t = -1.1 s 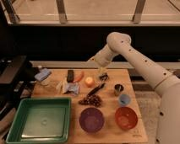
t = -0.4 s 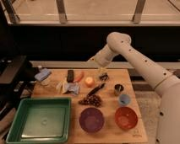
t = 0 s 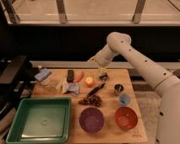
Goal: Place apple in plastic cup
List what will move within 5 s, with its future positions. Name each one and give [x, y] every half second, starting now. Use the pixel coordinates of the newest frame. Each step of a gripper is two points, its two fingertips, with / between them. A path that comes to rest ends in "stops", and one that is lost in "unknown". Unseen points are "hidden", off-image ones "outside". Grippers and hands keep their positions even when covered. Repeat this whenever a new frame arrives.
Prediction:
red-yellow apple: [89, 82] [89, 82] [89, 82] [89, 82] [89, 82] [89, 82] [89, 82] [89, 82] [89, 82] [90, 78] [94, 76]
robot's right gripper: [99, 77]/[89, 64] [99, 77]/[89, 64] [99, 77]/[88, 64] [96, 81]/[84, 70] [95, 82]/[85, 71] [96, 82]/[86, 72] [96, 84]/[86, 74] [96, 86]/[86, 76] [92, 84]/[87, 78] [91, 79]/[91, 78] [95, 76]/[94, 75]

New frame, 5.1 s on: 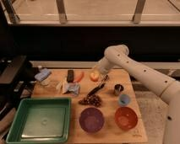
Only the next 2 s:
red-yellow apple: [94, 76] [107, 83] [121, 92] [124, 94] [122, 92]
robot's right gripper: [96, 76]/[95, 75] [107, 84]/[107, 82] [124, 93]/[124, 91] [129, 101]/[125, 89] [128, 101]/[122, 82]

